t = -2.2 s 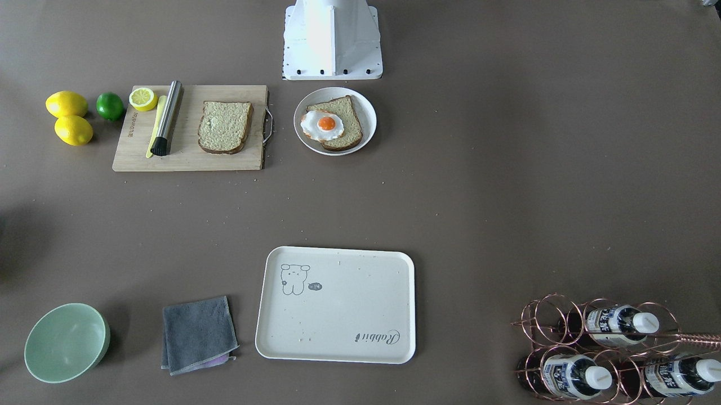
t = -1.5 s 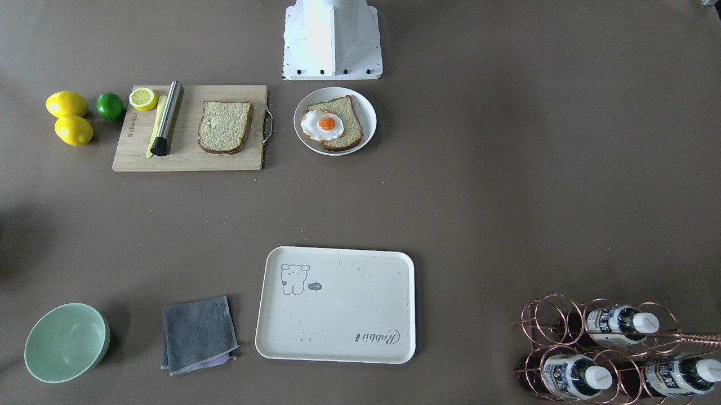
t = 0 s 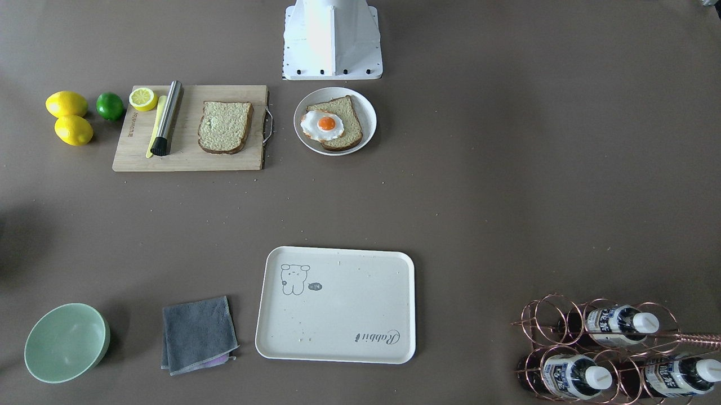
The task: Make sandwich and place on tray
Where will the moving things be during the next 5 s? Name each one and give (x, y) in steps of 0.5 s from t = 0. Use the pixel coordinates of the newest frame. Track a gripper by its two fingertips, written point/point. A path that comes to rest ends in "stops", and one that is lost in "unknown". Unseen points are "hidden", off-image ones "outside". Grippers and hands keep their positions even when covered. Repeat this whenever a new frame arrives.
robot's left gripper: outside outside outside/(692, 137) (667, 153)/(631, 150) (576, 162)/(541, 162) (512, 161)/(477, 163) (503, 162)/(468, 163) stops
robot's right gripper: outside outside outside outside (87, 135)/(48, 146) (162, 131)/(126, 139) (212, 111)/(178, 119) (230, 106)/(196, 113) (222, 117)/(190, 124) (221, 121)/(193, 127) (214, 126)/(200, 129)

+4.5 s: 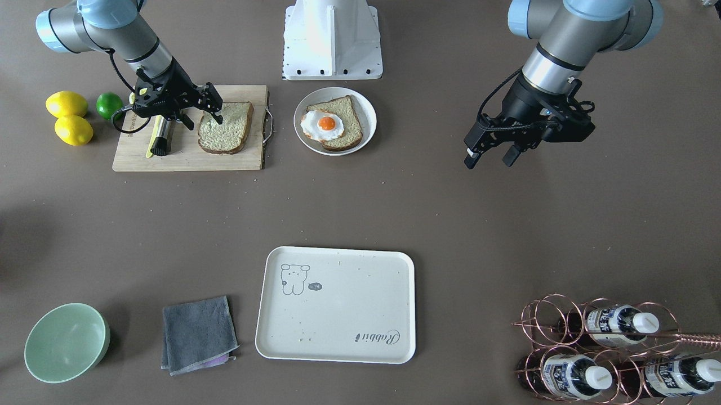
plain bread slice: (225, 127) (225, 127) (225, 126) (254, 117) (296, 105) (316, 105) (324, 113) (329, 118) stops
robot's left gripper: (504, 164)/(469, 166) (504, 163)/(470, 165) (504, 163)/(469, 165) (503, 163)/(468, 165) (503, 164)/(468, 166) (499, 164)/(465, 167) (494, 164)/(460, 167) (492, 164)/(458, 166) (467, 159)/(432, 160) (416, 136)/(383, 136) (389, 118)/(362, 117)
robot's right gripper: (221, 121)/(193, 127) (215, 126)/(200, 129) (212, 125)/(208, 126) (228, 107)/(225, 109) (279, 100)/(277, 101) (312, 101)/(309, 102) (312, 116)/(310, 117) (324, 111)/(301, 121) (320, 101)/(289, 117) (273, 119)/(241, 133) (226, 131)/(195, 142)

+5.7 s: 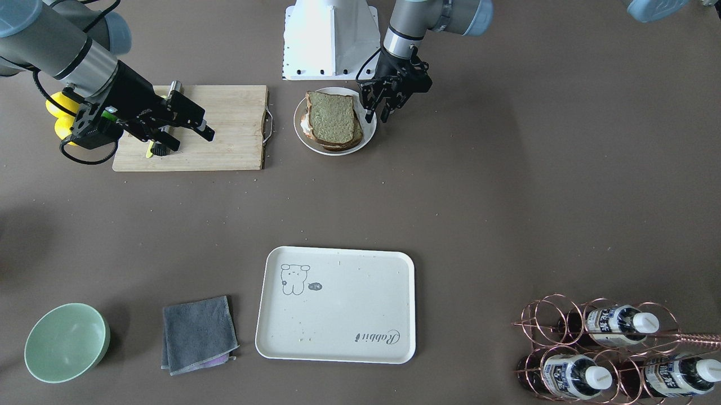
plain bread slice: (331, 118) (331, 122) (330, 126) (328, 131) (329, 169) (335, 235) (340, 291) (342, 301) (345, 309) stops
round white plate: (335, 120) (335, 122) (334, 125) (331, 131) (332, 168) (337, 233) (341, 288) (342, 298) (344, 306) stops
brown bread slice: (336, 123) (336, 125) (335, 129) (333, 134) (334, 170) (337, 234) (341, 288) (342, 298) (344, 306) stops
fried egg: (322, 125) (322, 128) (320, 132) (317, 138) (318, 176) (323, 244) (327, 301) (329, 312) (331, 321) stops
robot's left gripper: (382, 120)/(368, 121) (378, 119)/(368, 119) (373, 118)/(371, 118) (368, 116)/(367, 116) (391, 163)/(390, 163) (392, 224)/(392, 224) (379, 258)/(379, 258) (380, 268)/(379, 269) (388, 271)/(377, 278) (414, 233)/(386, 251) (452, 180)/(415, 192)
robot's right gripper: (212, 138)/(180, 147) (211, 139)/(180, 148) (212, 141)/(180, 150) (212, 141)/(180, 150) (209, 142)/(178, 150) (206, 145)/(174, 153) (206, 148)/(175, 156) (209, 152)/(177, 159) (212, 153)/(180, 160) (208, 151)/(177, 158) (155, 172)/(121, 175)

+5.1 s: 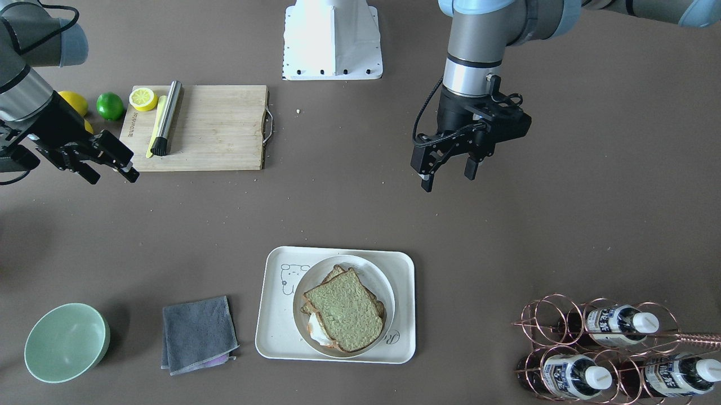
robot's left gripper: (463, 179)/(425, 190) (611, 157)/(559, 167) outside/(716, 140) outside outside outside outside outside stops
robot's right gripper: (141, 177)/(106, 179) (29, 194)/outside outside outside outside outside stops

